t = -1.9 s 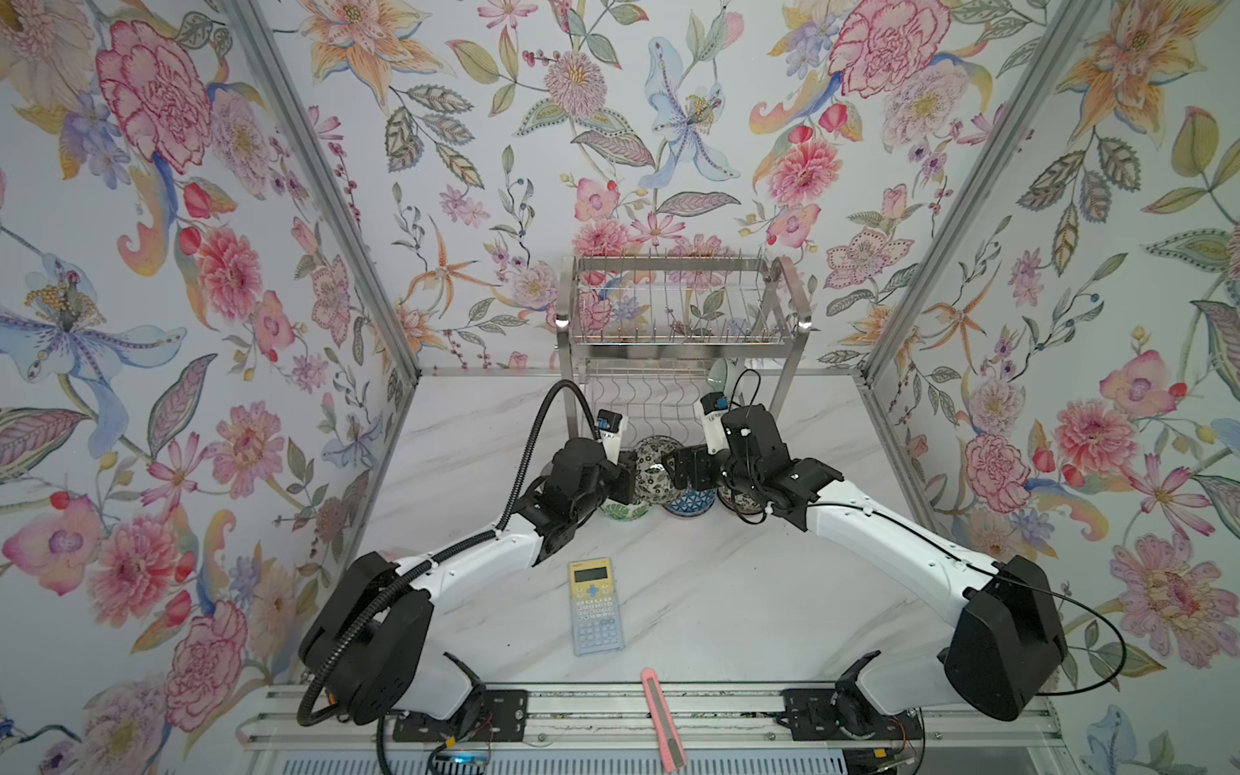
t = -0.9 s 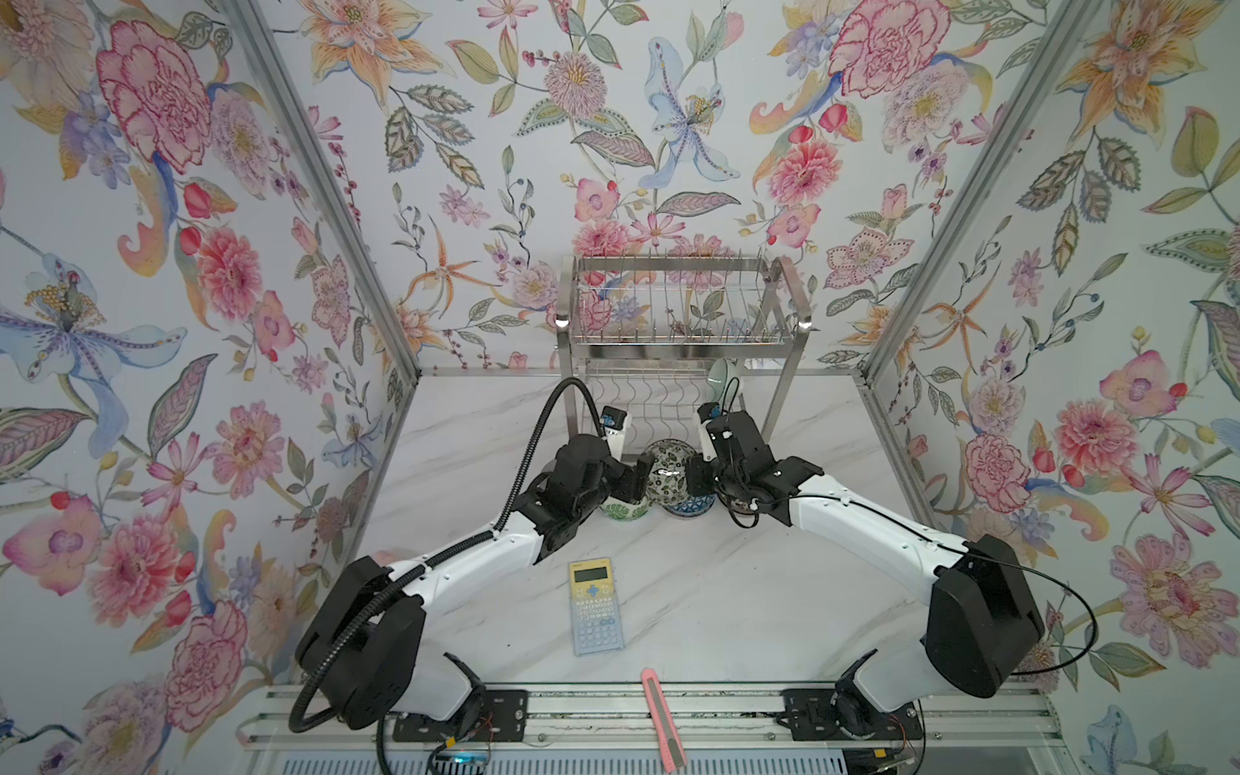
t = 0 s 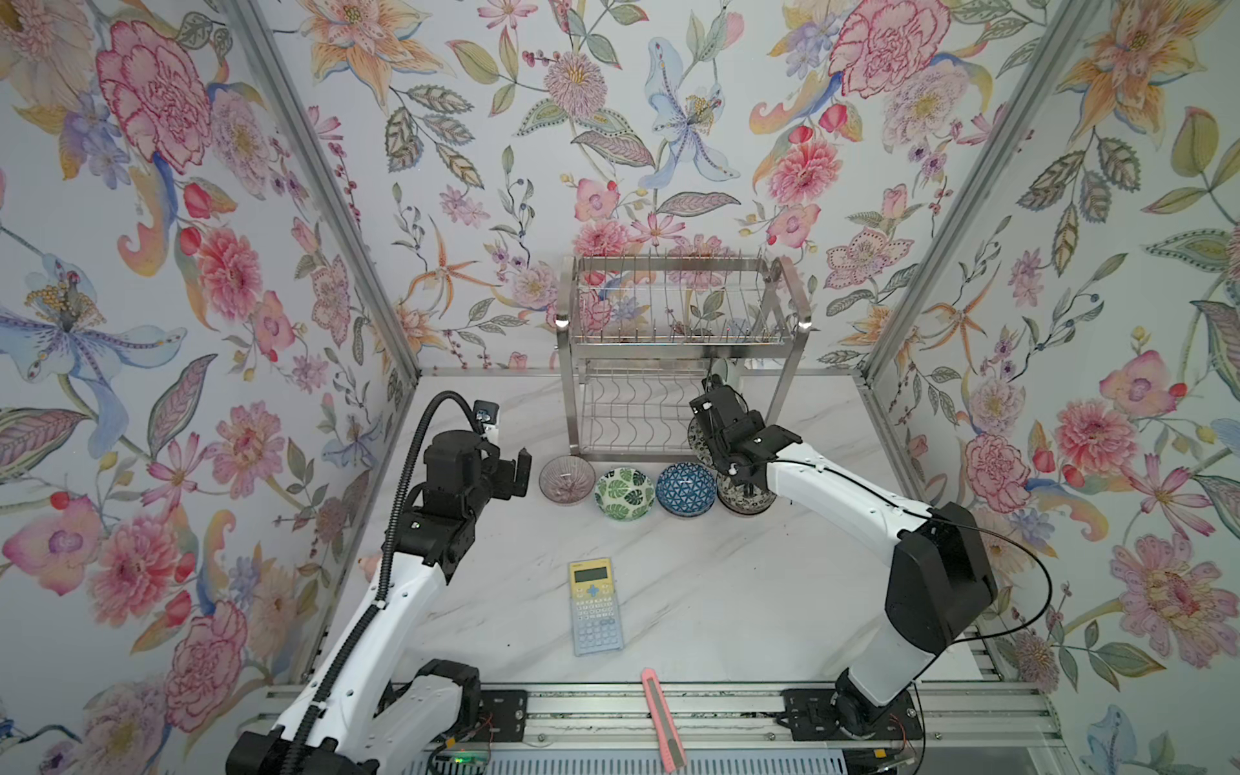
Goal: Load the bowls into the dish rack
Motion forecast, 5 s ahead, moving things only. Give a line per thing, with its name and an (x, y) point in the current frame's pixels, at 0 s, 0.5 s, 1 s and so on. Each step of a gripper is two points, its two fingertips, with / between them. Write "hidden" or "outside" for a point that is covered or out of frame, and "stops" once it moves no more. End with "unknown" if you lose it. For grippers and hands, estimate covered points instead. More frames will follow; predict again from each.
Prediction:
robot's left gripper: (468, 442)/(523, 452) (472, 441)/(527, 451) (475, 441)/(529, 452) (475, 440)/(529, 452) (475, 440)/(529, 452) (474, 440)/(529, 452) (474, 440)/(529, 452) (474, 441)/(529, 452) (475, 441)/(529, 452) (482, 444)/(536, 455) (533, 446)/(584, 463)
robot's right gripper: (740, 427)/(743, 426) (745, 406)/(749, 404) (745, 400)/(747, 398) (749, 403)/(751, 401) (747, 401)/(749, 399) (740, 406)/(747, 399) (731, 420)/(758, 393) (695, 429)/(728, 400) (680, 444)/(723, 417) (714, 448)/(764, 430) (726, 449)/(776, 435)

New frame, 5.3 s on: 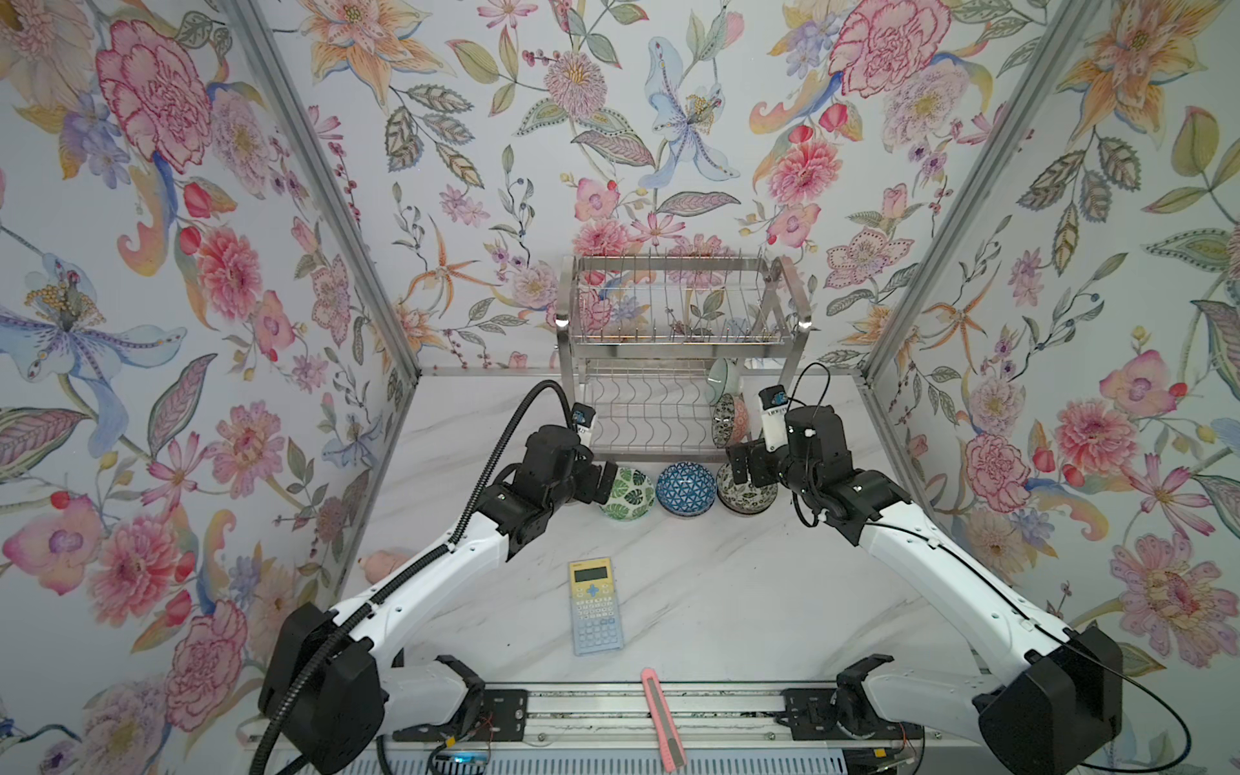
robot's left gripper: (564, 446)/(613, 465) (600, 450)/(646, 471) (630, 458)/(670, 478) (645, 463)/(673, 477) (655, 466)/(667, 472) (660, 466)/(667, 469) (659, 471)/(671, 477) (661, 475)/(669, 480) (663, 469)/(666, 470) (659, 454)/(662, 455) (658, 430)/(661, 431)
robot's right gripper: (728, 449)/(778, 436) (729, 449)/(779, 436) (729, 449)/(779, 437) (729, 449)/(779, 437) (730, 448)/(780, 437) (731, 448)/(781, 437) (733, 447)/(782, 436) (733, 448)/(782, 437) (732, 448)/(782, 437) (728, 449)/(777, 439) (694, 452)/(733, 446)

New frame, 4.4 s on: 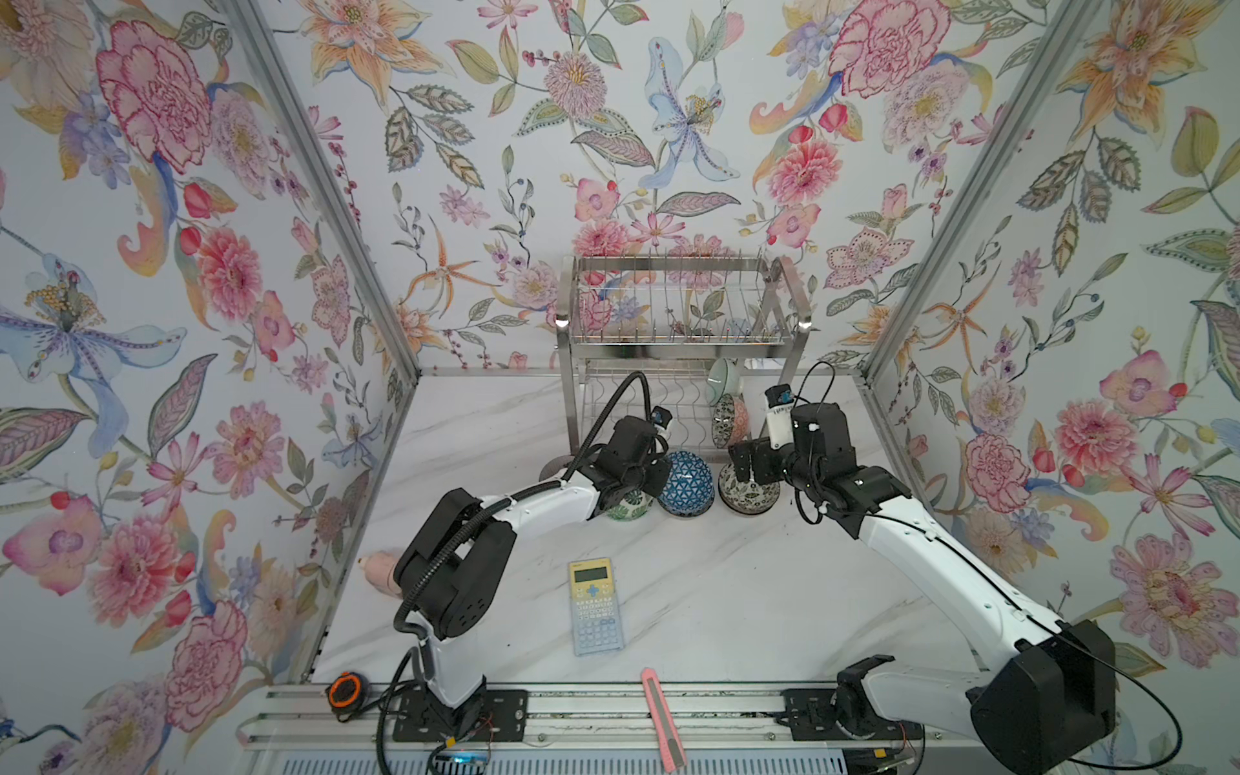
blue patterned bowl: (684, 482) (688, 467) (692, 451) (696, 436) (686, 418) hidden hidden hidden hidden hidden hidden
robot's left gripper: (660, 460)/(662, 461) (659, 432)/(661, 433) (655, 436)/(657, 437) (558, 406)/(609, 423) (506, 434)/(558, 450) stops
robot's right gripper: (730, 448)/(779, 438) (703, 450)/(747, 443) (699, 450)/(702, 450) (719, 433)/(723, 433) (719, 413)/(723, 412) (703, 381)/(707, 380) (702, 371)/(705, 370) (704, 367)/(707, 366) (694, 374)/(703, 369) (676, 377)/(713, 358) (665, 421)/(706, 398)

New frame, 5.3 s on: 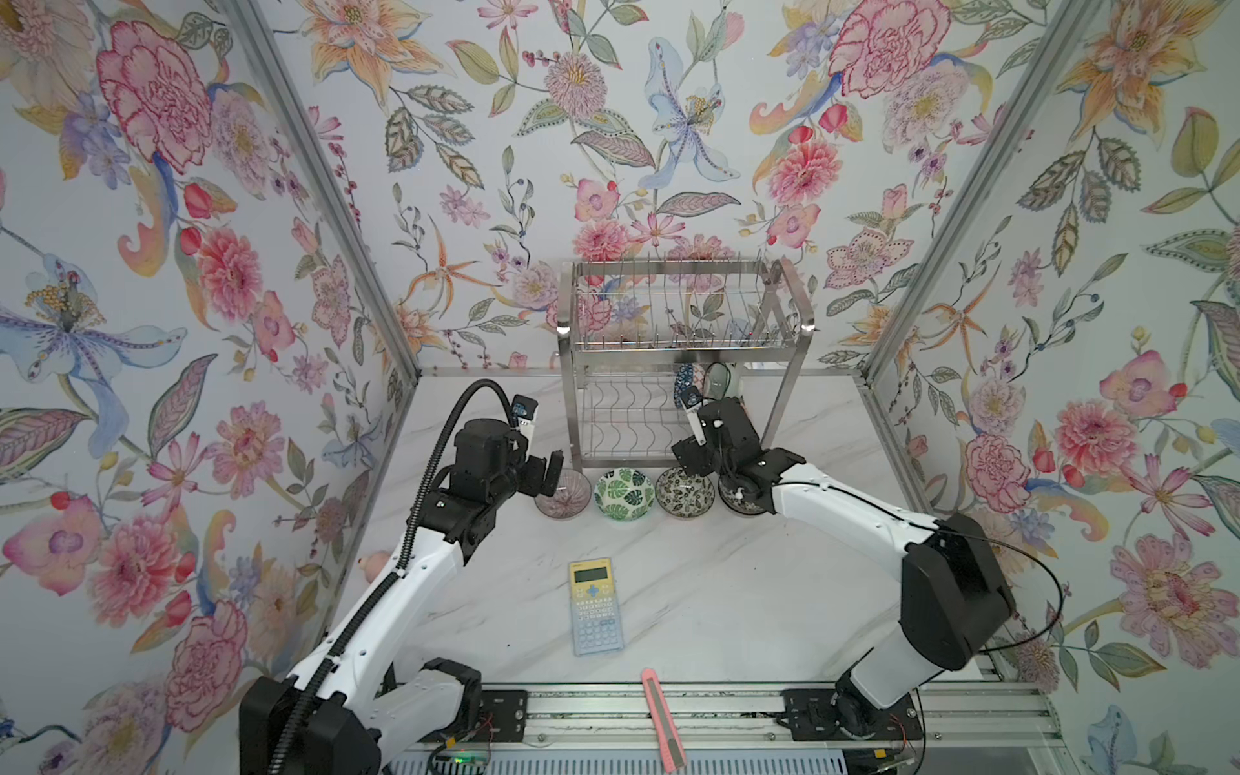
robot's left gripper: (511, 437)/(561, 455) (571, 437)/(620, 460) (652, 453)/(696, 479) (685, 460)/(727, 486) (715, 454)/(744, 471) (715, 465)/(735, 477) (723, 468)/(731, 473) stops
robot's right gripper: (683, 443)/(727, 419) (748, 433)/(802, 422) (783, 457)/(842, 448) (776, 470)/(832, 462) stops

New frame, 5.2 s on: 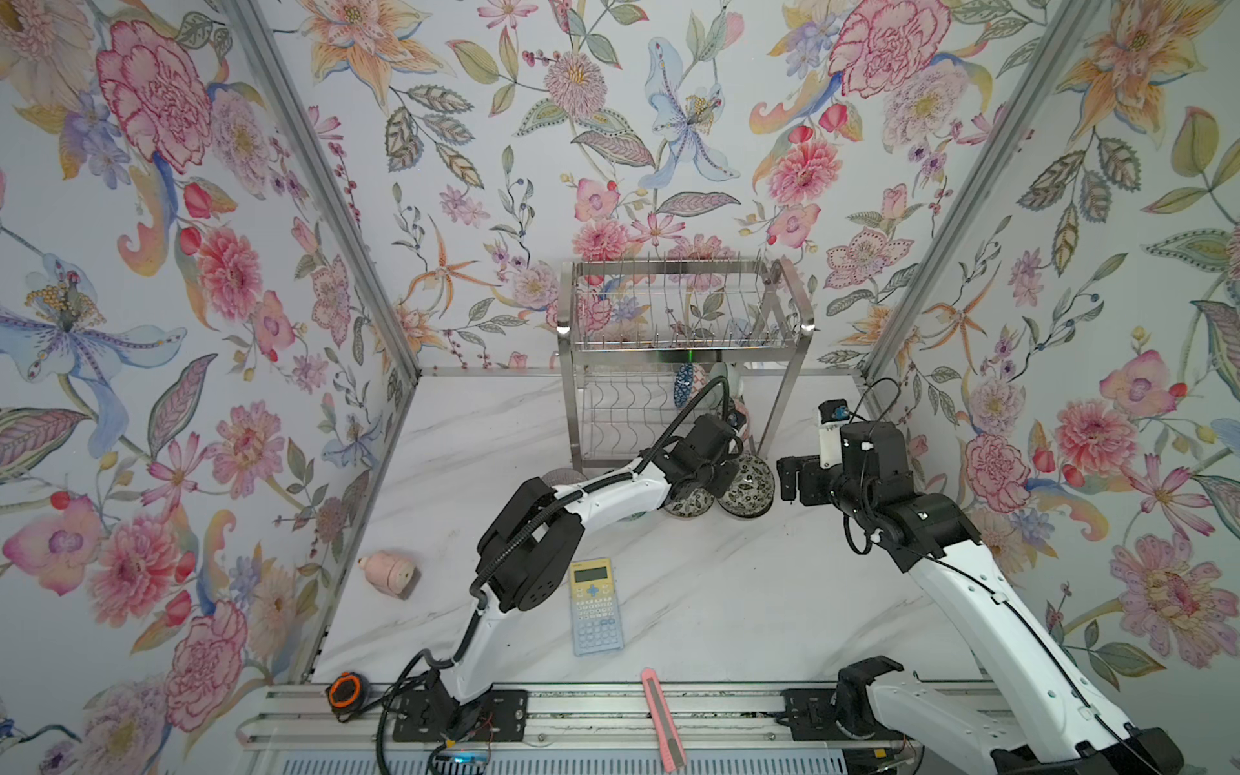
black and white leaf-patterned bowl: (744, 486) (727, 453) (710, 454) (694, 455) (693, 432) (688, 428) hidden hidden hidden hidden hidden
robot's left gripper: (722, 461)/(725, 463) (698, 433)/(701, 434) (675, 442)/(678, 443) (667, 438)/(672, 440) (539, 403)/(593, 419) (492, 443)/(544, 456) stops
robot's right gripper: (779, 465)/(835, 459) (753, 456)/(805, 453) (712, 456)/(747, 457) (715, 452)/(719, 452) (720, 428)/(725, 427) (722, 408)/(726, 407) (716, 405)/(719, 403) (718, 404)/(722, 402) (711, 407)/(716, 403) (702, 423)/(721, 410) (675, 421)/(714, 398)

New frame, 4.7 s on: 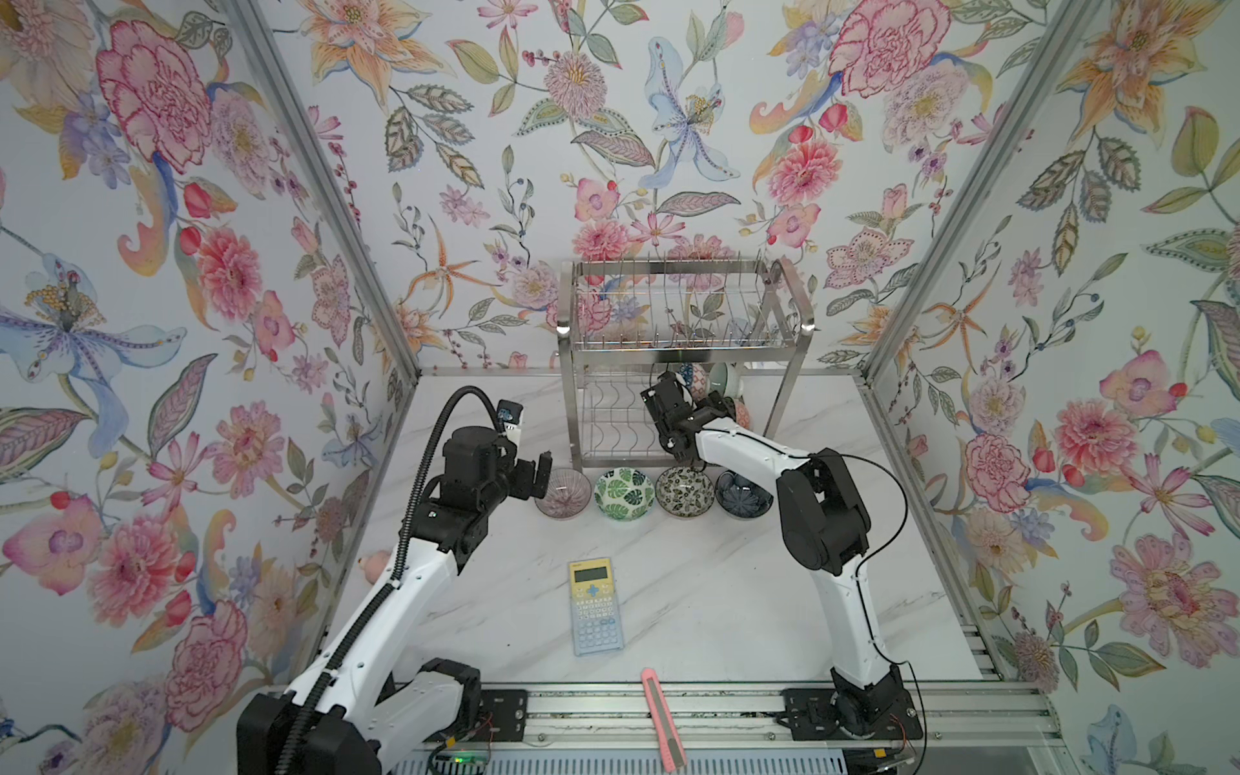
pink striped bowl: (562, 492) (562, 492) (562, 492) (562, 492) (562, 492) (562, 492) (562, 492) (558, 490) (554, 488) (558, 486) (600, 482)
robot's left gripper: (496, 442)/(548, 456) (498, 442)/(550, 456) (500, 444)/(551, 458) (502, 446)/(553, 461) (511, 462)/(562, 474) (517, 492)/(566, 497) (513, 499)/(559, 499) (526, 498)/(549, 497) (535, 490)/(537, 490) (527, 475)/(529, 475) (592, 480)/(594, 480)
robot's right gripper: (693, 423)/(726, 402) (656, 439)/(696, 415) (655, 447)/(699, 421) (707, 458)/(756, 437) (717, 474)/(765, 456) (721, 467)/(770, 451) (721, 467)/(770, 451) (721, 467)/(770, 451) (722, 467)/(771, 450) (719, 468)/(768, 452) (669, 465)/(715, 449)

